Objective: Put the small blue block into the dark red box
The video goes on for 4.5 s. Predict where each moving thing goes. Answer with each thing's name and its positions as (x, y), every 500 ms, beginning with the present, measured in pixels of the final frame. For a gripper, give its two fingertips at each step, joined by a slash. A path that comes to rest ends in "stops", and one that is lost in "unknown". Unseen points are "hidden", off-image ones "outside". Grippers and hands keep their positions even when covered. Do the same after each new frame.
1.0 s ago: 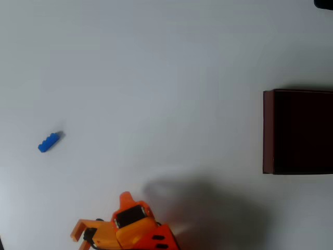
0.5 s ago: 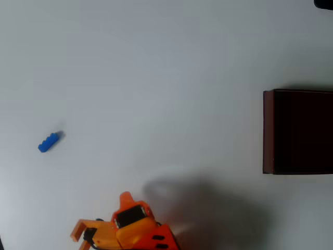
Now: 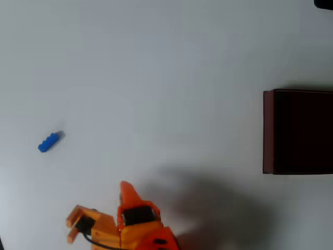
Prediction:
orange robot gripper: (123, 182)/(121, 195) (109, 172)/(99, 187) (83, 178)/(58, 173) (62, 181)/(41, 157) (52, 169)/(37, 145) (49, 159)/(41, 137) (52, 149)/(45, 137) (92, 123)/(84, 118) (211, 118)/(202, 117) (301, 137)/(291, 139)

